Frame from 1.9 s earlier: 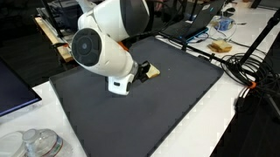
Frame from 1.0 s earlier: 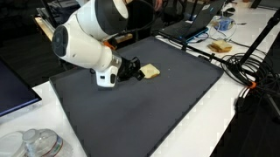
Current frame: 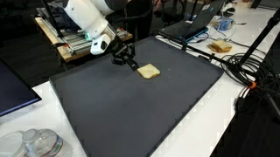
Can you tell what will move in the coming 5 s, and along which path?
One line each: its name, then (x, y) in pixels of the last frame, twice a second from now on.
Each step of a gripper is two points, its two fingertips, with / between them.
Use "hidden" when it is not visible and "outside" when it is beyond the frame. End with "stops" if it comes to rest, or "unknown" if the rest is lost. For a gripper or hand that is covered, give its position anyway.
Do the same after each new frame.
small black block: (135, 67) (135, 60) (143, 54) (144, 53) (143, 55) (143, 60) (144, 64) (144, 68) stops
gripper: (131, 66)/(134, 64) (131, 59)/(134, 57) (140, 52)/(143, 50) (142, 51)/(145, 50) (140, 54)/(143, 53) (141, 60)/(144, 59) (143, 64)/(146, 62) (142, 66)/(145, 65) (142, 67)/(145, 66) stops

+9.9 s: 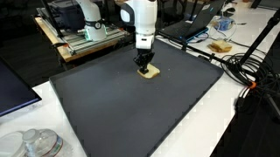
small black block: (143, 71) (144, 71) (144, 71) (144, 71) (144, 71) (144, 71) (144, 71) (144, 71) (144, 71) (144, 70) (145, 65)
gripper: (142, 70)/(145, 69) (143, 70)/(145, 69) (143, 70)/(145, 69) (143, 70)/(145, 69) (143, 70)/(145, 69) (143, 71)/(145, 69) (143, 71)/(145, 69) (143, 71)/(145, 69) (143, 70)/(145, 69) (142, 69)/(145, 68) (144, 63)/(147, 62)

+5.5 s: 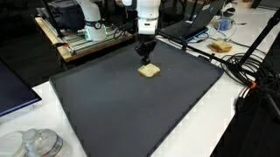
small black block: (146, 62) (146, 61) (149, 60) (151, 59) (154, 59) (156, 58) (159, 58) (162, 58) (164, 58) (164, 58) (164, 61)
gripper: (144, 61)/(147, 59) (145, 60)/(147, 59) (148, 58)/(150, 58) (151, 57)/(153, 57) (152, 56)/(154, 57) (155, 56)/(157, 57) (160, 56)/(161, 57) (163, 57)/(165, 57) (164, 57)/(166, 57) (164, 57)/(166, 56) (163, 59)/(165, 58)

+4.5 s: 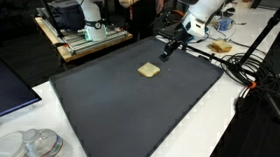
small black block: (164, 58) (164, 61) (162, 67) (160, 71) (157, 75) (153, 76) (151, 74) (149, 72) (146, 69) (142, 66) (142, 64)
gripper: (164, 57)/(165, 56) (163, 60)/(165, 59) (161, 67)/(163, 65) (159, 71)/(162, 69) (160, 77)/(163, 74) (155, 78)/(157, 75) (150, 76)/(152, 73) (146, 73)/(148, 69) (142, 68)/(145, 65) (139, 65)/(141, 63) (136, 65)/(138, 62)

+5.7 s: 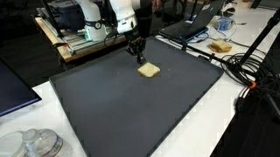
small black block: (141, 61) (144, 58) (147, 54) (151, 53) (155, 56) (155, 62) (155, 66) (154, 68) stops
gripper: (139, 60)/(142, 58) (142, 57)/(145, 56) (145, 54)/(147, 53) (152, 47)/(154, 46) (153, 55)/(155, 54) (153, 63)/(155, 61) (153, 66)/(155, 64) (153, 67)/(155, 65) stops

